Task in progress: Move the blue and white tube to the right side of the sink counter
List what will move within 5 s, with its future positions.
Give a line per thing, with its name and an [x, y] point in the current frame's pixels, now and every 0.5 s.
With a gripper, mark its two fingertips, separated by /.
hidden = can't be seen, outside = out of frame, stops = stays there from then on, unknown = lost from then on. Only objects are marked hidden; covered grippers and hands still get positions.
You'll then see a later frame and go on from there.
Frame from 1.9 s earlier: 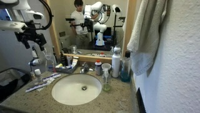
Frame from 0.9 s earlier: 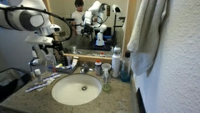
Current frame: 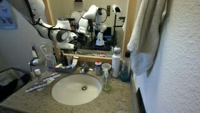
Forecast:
blue and white toothpaste tube: [69, 62] [69, 62] [69, 62] [69, 62] [69, 62] [69, 62] [69, 62] [70, 61] [69, 55] [68, 53] [70, 52]
gripper: [74, 53]/[66, 53] [74, 55]/[66, 53] [72, 57]/[66, 55] [70, 60]/[65, 57] [71, 59]/[67, 57] [71, 59]/[69, 58] [70, 58]/[70, 58] [69, 57]/[69, 57] [67, 53]/[67, 53] [66, 50]/[66, 50] [68, 49]/[67, 49]

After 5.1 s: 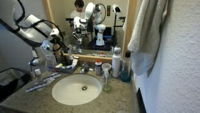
blue and white toothpaste tube: [70, 52] [76, 57] [84, 63] [90, 69] [97, 72] [100, 82] [102, 87] [106, 90] [108, 93] [109, 94] [111, 96]
gripper: [68, 49]/[68, 49] [74, 52]/[74, 52] [81, 59]/[81, 59] [87, 65]/[87, 64] [95, 68]/[95, 67] [100, 77]/[100, 77] [103, 81]/[102, 81] [106, 84]/[106, 84] [109, 86]/[106, 83] [110, 87]/[103, 80] [109, 83]/[102, 77]

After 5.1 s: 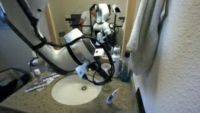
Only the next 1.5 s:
blue and white toothpaste tube: [112, 96] [115, 108] stops
gripper: [108, 81]/[102, 75] [102, 70]/[96, 66] [89, 59]/[84, 57] [78, 52]/[73, 50]

